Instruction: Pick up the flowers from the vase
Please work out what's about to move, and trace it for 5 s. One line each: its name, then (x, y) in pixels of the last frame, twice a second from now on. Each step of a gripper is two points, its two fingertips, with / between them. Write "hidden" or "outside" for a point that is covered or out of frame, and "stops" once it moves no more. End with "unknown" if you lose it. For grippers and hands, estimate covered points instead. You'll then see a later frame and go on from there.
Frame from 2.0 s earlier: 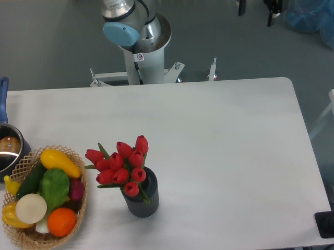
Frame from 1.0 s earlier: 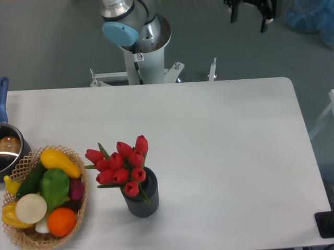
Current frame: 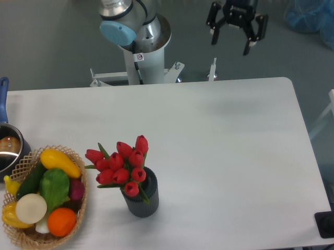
gripper: (245, 53)/(215, 44) (231, 76)/(205, 62) (213, 98)/(189, 81) (200, 114)/(178, 95) (181, 140)/(159, 119) (177, 150)/(154, 127) (173, 166)/(151, 142) (168, 181)/(146, 155) (160, 188)/(140, 161) (154, 189)/(134, 162) (145, 192)/(127, 164)

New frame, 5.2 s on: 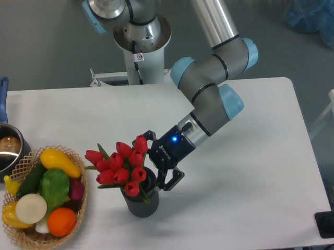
red tulip bouquet: (124, 170) (124, 170) (124, 170) (124, 170) (123, 171) (123, 172) (124, 173) (124, 173) (125, 169) (127, 160) (128, 150)
gripper: (145, 192)/(127, 164) (144, 193)/(127, 166) (141, 197)/(124, 169) (138, 196)/(124, 172) (137, 195)/(124, 175) (134, 192)/(125, 177) (134, 191)/(126, 178) (132, 189)/(124, 177) (133, 188)/(126, 177) (135, 180)/(127, 168) (134, 172)/(125, 160)

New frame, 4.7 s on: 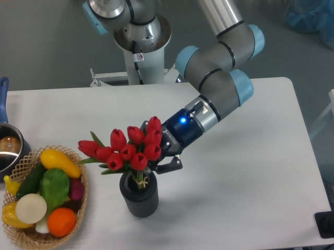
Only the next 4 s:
red tulip bouquet: (128, 154) (128, 147) (128, 139) (128, 131) (128, 122) (127, 114) (149, 94) (190, 84) (225, 85)
gripper: (135, 177)/(126, 165) (133, 171)/(125, 159) (133, 164)/(124, 152) (135, 155)/(125, 143) (132, 148)/(122, 135) (132, 139)/(121, 127) (150, 119)/(138, 108) (191, 111)/(176, 101) (233, 112)/(217, 103)

